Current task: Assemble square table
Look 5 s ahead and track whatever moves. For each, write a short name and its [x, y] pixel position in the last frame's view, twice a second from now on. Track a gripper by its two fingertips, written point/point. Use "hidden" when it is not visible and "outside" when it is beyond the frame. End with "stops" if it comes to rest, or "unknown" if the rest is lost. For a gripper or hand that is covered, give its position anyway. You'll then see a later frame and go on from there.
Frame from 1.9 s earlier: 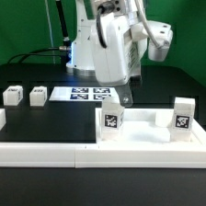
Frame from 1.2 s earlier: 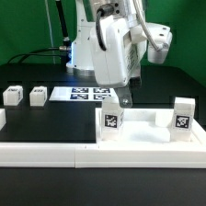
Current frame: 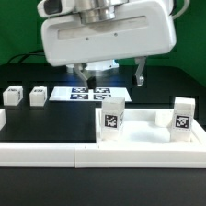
white square tabletop: [146, 132] [146, 132] [146, 132] [146, 132] [146, 132] [146, 131] [145, 131] [134, 127] [124, 123] [114, 121] [106, 121]
white table leg: [112, 120] [112, 120] [112, 120] [112, 120] [113, 120] [114, 120] [115, 119] [116, 118] [120, 116] [131, 112] [133, 110]
white table leg: [182, 121] [182, 121] [182, 121] [182, 121] [183, 121] [184, 120] [184, 119] [177, 113] [167, 105] [157, 99] [143, 95]
gripper: [93, 91]/[132, 87] [91, 101]/[127, 93] [92, 114]/[129, 110] [83, 129]/[118, 127] [89, 129]/[110, 127] [97, 128]/[100, 128] [97, 128]/[100, 128] [91, 128]/[93, 128] [86, 129]/[88, 128] [94, 130]/[95, 129] [95, 132]/[95, 130]

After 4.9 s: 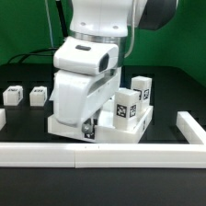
white square tabletop: [101, 120] [125, 123] [134, 126] [130, 126] [125, 124] [117, 123] [113, 124] [114, 126] [127, 129] [136, 129] [135, 130]
white table leg: [127, 110] [159, 110] [172, 112] [172, 110] [170, 105] [162, 103] [153, 101] [146, 99] [151, 100] [159, 101] [160, 101]
white table leg: [141, 95] [154, 96] [154, 97] [143, 96] [129, 93] [114, 91] [101, 92] [90, 93] [93, 97] [102, 98] [103, 98]
gripper: [88, 130]/[90, 129] [123, 134]/[123, 132] [128, 136]/[127, 135] [150, 137]/[148, 136] [150, 137]/[148, 136] [153, 134]/[150, 132] [162, 128]/[159, 127] [161, 128]/[158, 127] [166, 129]/[163, 128] [178, 129]/[175, 128] [177, 131]/[163, 126]

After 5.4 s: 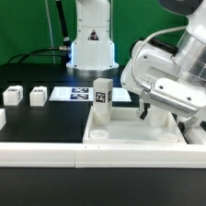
white square tabletop: [134, 130] [133, 129] [128, 129] stops
gripper: [177, 132]/[145, 120] [176, 132]/[143, 120] [169, 101]/[135, 86] [103, 72]/[73, 53] [80, 75]/[59, 54] [66, 74]/[56, 54] [19, 63]/[33, 51] [20, 62]/[40, 54] [18, 71]/[48, 73] [19, 74]/[50, 77] [21, 75]/[51, 77]

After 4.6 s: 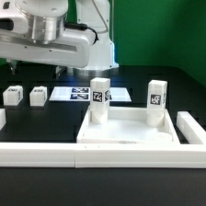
white table leg: [38, 96] [38, 96] [38, 96] [38, 96] [38, 96] [42, 96] [43, 90] [42, 83] [41, 69] [45, 55] [65, 50]
gripper: [19, 74]/[51, 77] [20, 76]/[50, 78] [20, 82]/[50, 82] [23, 89]/[51, 89] [28, 94]/[55, 94] [34, 94]/[51, 94] [37, 94]/[49, 94] [35, 83]/[48, 83] [31, 57]/[44, 57] [37, 42]/[52, 42] [34, 31]/[51, 32]

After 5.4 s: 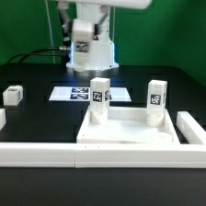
white table leg: [82, 45] [120, 45] [155, 66] [157, 78] [159, 89] [162, 102] [166, 108] [165, 112] [164, 116] [165, 116] [166, 117]
gripper: [69, 35]/[87, 36] [109, 31]/[129, 32] [147, 54]/[166, 53] [151, 65]/[170, 64] [152, 81]/[170, 81] [154, 89]/[172, 89] [156, 95]/[174, 95] [156, 97]/[174, 97] [154, 103]/[171, 103] [154, 104]/[171, 104] [143, 104]/[181, 104]

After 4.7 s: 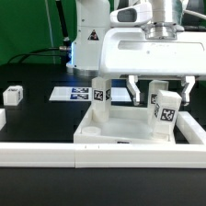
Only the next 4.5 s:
white square tabletop: [126, 128] [126, 128] [126, 128] [126, 128] [126, 128] [127, 128] [136, 130] [147, 132] stops
white table leg: [158, 100] [158, 100] [158, 100] [158, 100] [158, 100] [157, 100] [162, 100] [167, 100] stops
white table leg: [101, 97] [101, 97] [101, 97] [101, 97] [101, 97] [101, 97] [105, 98] [111, 100] stops
white table leg: [166, 117] [166, 117] [166, 117] [166, 117] [163, 117] [162, 116] [174, 116] [189, 116] stops
gripper: [148, 104]/[176, 104] [143, 104]/[181, 104] [141, 101]/[181, 102] [148, 107]/[189, 106] [142, 112]/[176, 112] [150, 111]/[169, 113] [160, 113]/[172, 119] [168, 116]/[176, 129] [172, 102]/outside [170, 106]/outside

